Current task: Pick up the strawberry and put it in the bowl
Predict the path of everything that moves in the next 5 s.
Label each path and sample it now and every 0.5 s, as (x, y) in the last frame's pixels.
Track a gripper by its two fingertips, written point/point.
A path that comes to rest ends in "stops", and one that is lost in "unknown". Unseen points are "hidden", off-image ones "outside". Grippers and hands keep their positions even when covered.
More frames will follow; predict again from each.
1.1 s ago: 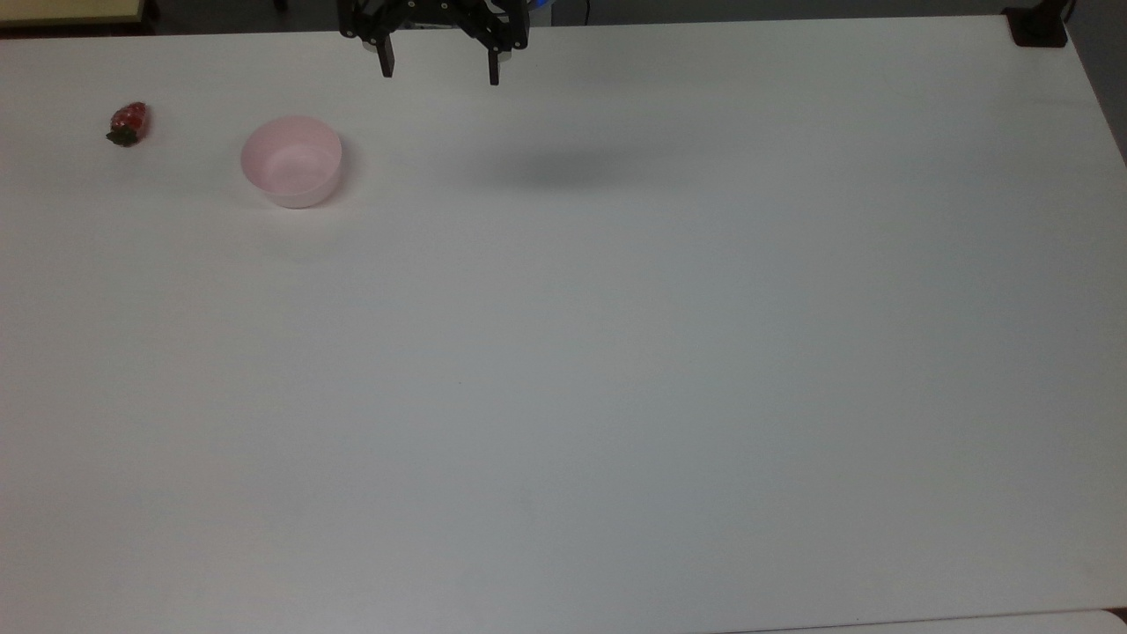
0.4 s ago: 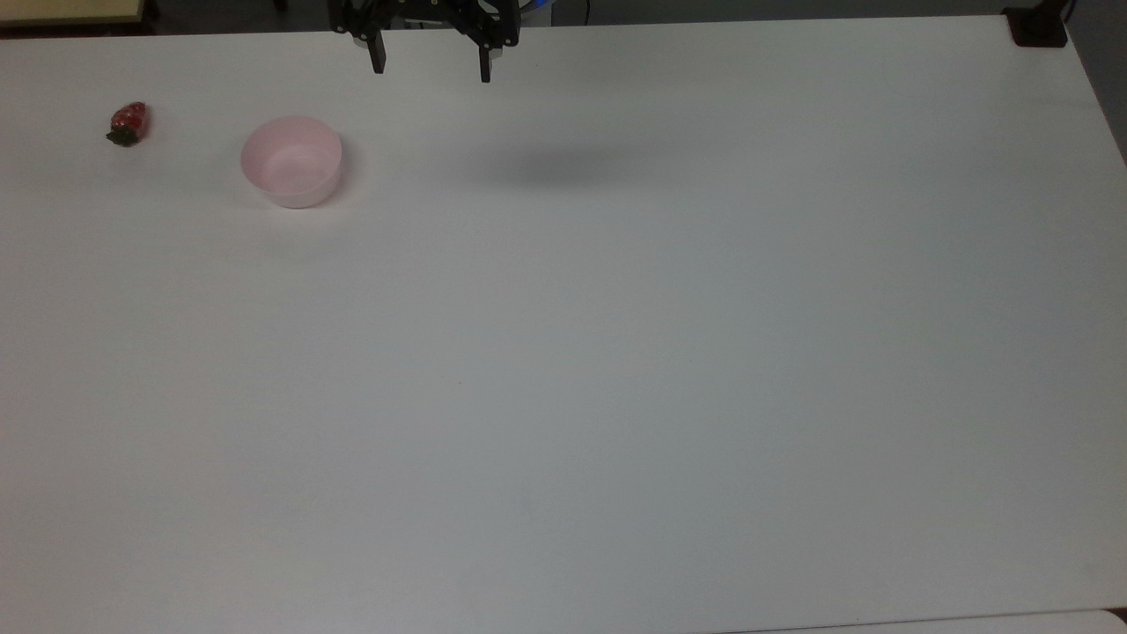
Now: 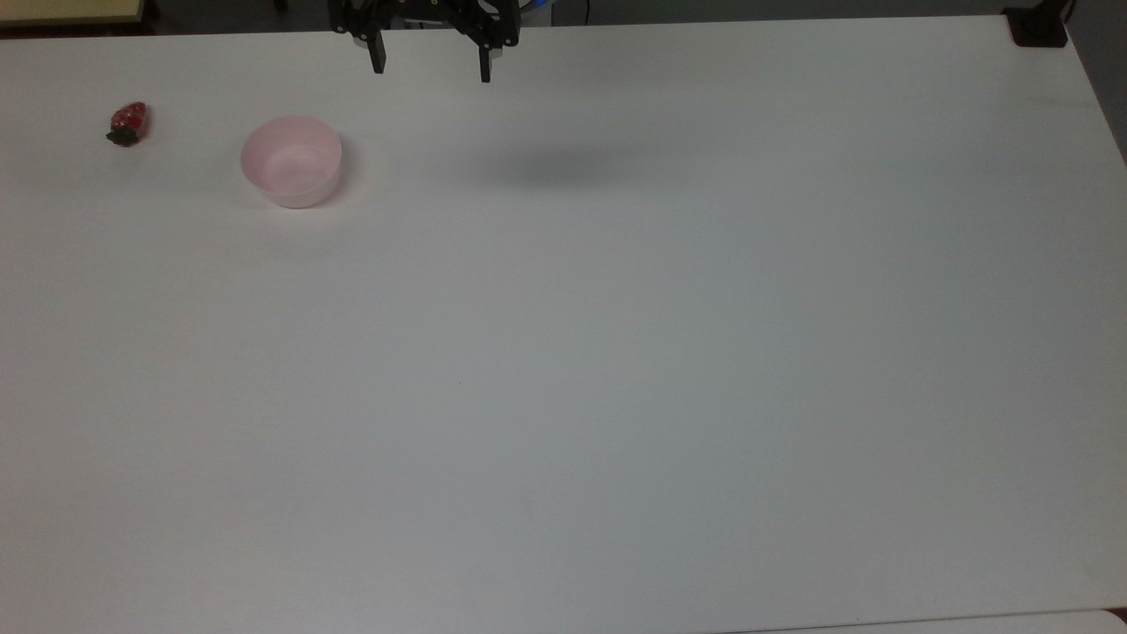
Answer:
red strawberry: (129, 123) (129, 123) (129, 123) (129, 123) (129, 123) (129, 123) (133, 124) (146, 124) (156, 123) stops
gripper: (396, 86)/(487, 87) (390, 84)/(481, 86) (340, 73)/(431, 64) (160, 27)/(244, 31) (99, 54)/(167, 65) (127, 107)/(191, 116) (162, 151)/(217, 157) (184, 173)/(217, 177) (191, 172)/(223, 174) (169, 161)/(231, 161) (173, 154)/(229, 150)

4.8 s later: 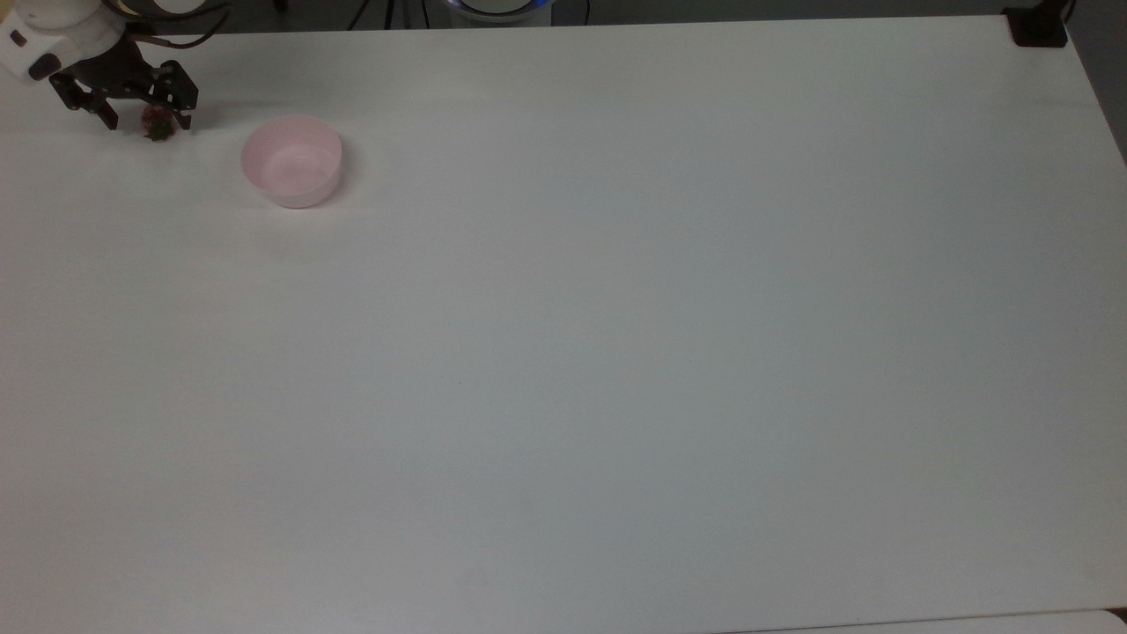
red strawberry: (157, 122) (161, 122) (165, 122) (171, 117) (234, 144) (266, 157) (289, 162) (316, 162) stops
gripper: (171, 158)/(232, 154) (192, 149)/(229, 145) (203, 147)/(228, 144) (207, 141)/(231, 138) (265, 164)/(291, 161) (335, 197)/(361, 194) (313, 177)/(339, 175) (284, 166)/(349, 160) (255, 114)/(328, 123) (283, 18)/(367, 27) (314, 48)/(406, 49)

